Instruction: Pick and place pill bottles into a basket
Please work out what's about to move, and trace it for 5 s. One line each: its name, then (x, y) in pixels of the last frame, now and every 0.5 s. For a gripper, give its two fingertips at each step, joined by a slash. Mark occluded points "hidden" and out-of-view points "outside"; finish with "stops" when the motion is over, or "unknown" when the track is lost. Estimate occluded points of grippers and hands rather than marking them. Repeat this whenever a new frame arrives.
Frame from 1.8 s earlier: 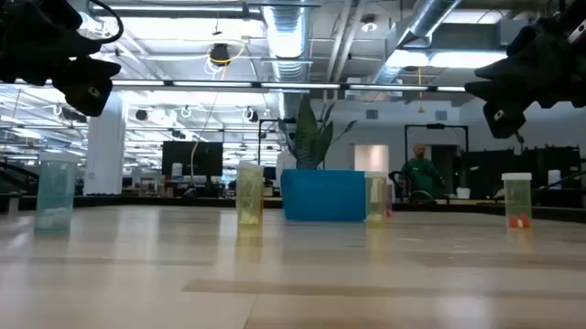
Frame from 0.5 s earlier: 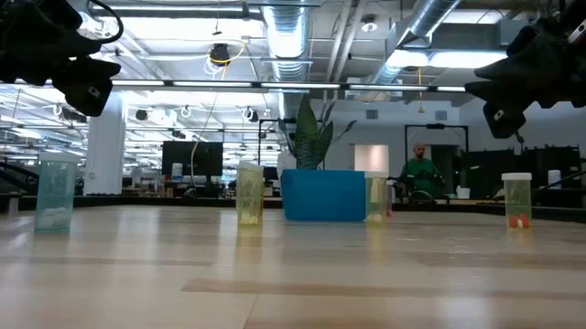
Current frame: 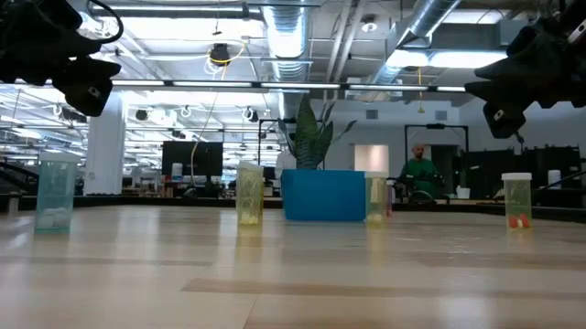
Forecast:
orange pill bottle: (256, 198) (256, 198) (256, 198) (256, 198) (256, 198) (256, 198) (267, 198) (263, 190) (259, 181) hidden hidden
robot's left gripper: (116, 69)/(99, 52) (146, 61)/(141, 43) (176, 51)/(178, 38) (231, 137)/(236, 136) (248, 157)/(250, 158) (252, 173)/(253, 174) (267, 188)/(269, 190) (273, 188)/(274, 189) (262, 176)/(264, 176) (305, 121)/(308, 120) (303, 170)/(306, 169)

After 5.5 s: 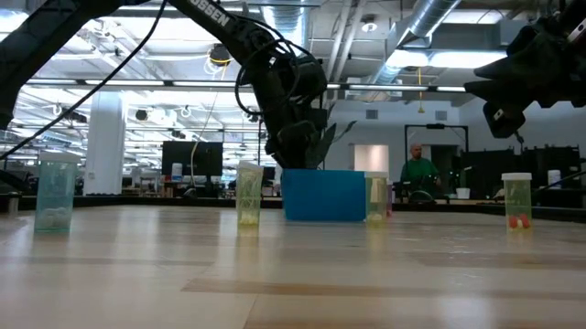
yellow pill bottle: (250, 195) (250, 195) (250, 195) (250, 195) (250, 195) (250, 195) (252, 195) (256, 195) (280, 173) (318, 128) (310, 122)
robot's left gripper: (301, 184)/(303, 184) (298, 184)/(302, 185) (304, 89)/(308, 81) (265, 57)/(261, 45) (233, 140)/(222, 132) (226, 171)/(215, 172) (243, 178)/(234, 181) (264, 176)/(258, 176) (267, 173)/(264, 172) (321, 107)/(323, 103) (310, 110)/(313, 108)

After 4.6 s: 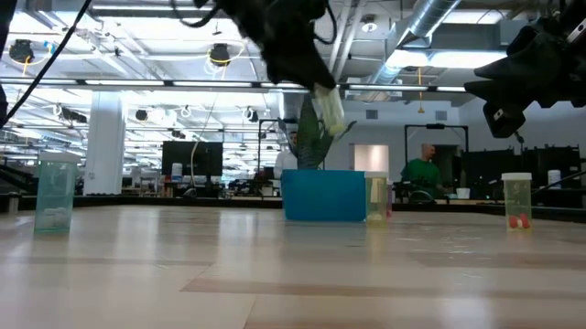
yellow pill bottle: (330, 109) (310, 130) (310, 162) hidden hidden hidden hidden hidden hidden hidden hidden
robot's left gripper: (329, 92)/(332, 88) (308, 116)/(311, 113) (310, 150)/(314, 149) (304, 171)/(307, 171) (296, 180)/(299, 180) (296, 180)/(301, 180) (310, 154)/(317, 152) (289, 89)/(293, 78) (202, 75)/(189, 57) (56, 94)/outside (55, 93)/outside

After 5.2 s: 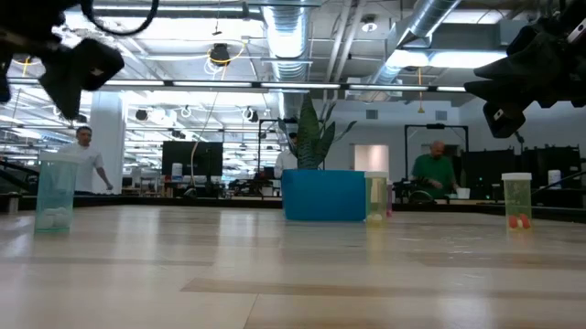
teal pill bottle: (56, 193) (95, 171) (135, 150) (174, 128) (317, 109) hidden hidden hidden hidden hidden hidden
robot's left gripper: (72, 116)/(8, 102) (75, 176)/(5, 177) (83, 183)/(48, 186) (189, 123)/(176, 120) (319, 102)/(321, 99) (334, 154)/(339, 153) (329, 179)/(335, 178) (330, 180)/(335, 180) (328, 180)/(337, 180) (337, 99)/(344, 93) outside

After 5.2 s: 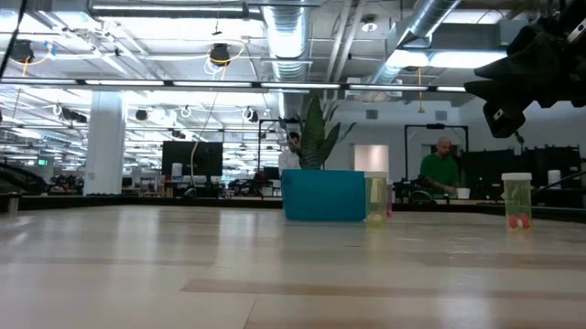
pale yellow pill bottle: hidden hidden hidden hidden hidden hidden (280, 80) (341, 130) (342, 163) (341, 175) hidden
robot's left gripper: outside outside outside outside outside outside (297, 70)/(298, 65) (348, 132)/(354, 129) (337, 156)/(344, 154) (337, 184)/(344, 182) (339, 188)/(345, 188)

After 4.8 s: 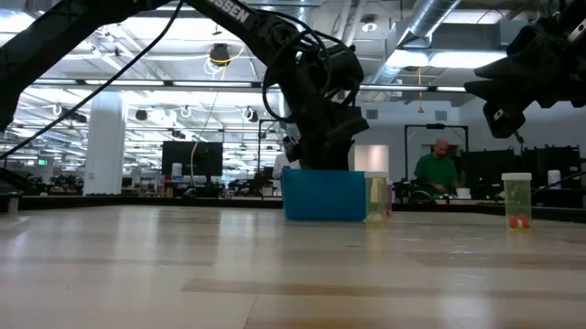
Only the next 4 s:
robot's left gripper: (339, 188)/(346, 188) (340, 187)/(348, 187) (343, 165)/(356, 161) (340, 31)/(348, 18) (245, 10)/outside (173, 3)/outside (151, 28)/(136, 4) (160, 80)/(150, 64) (162, 95)/(157, 85)

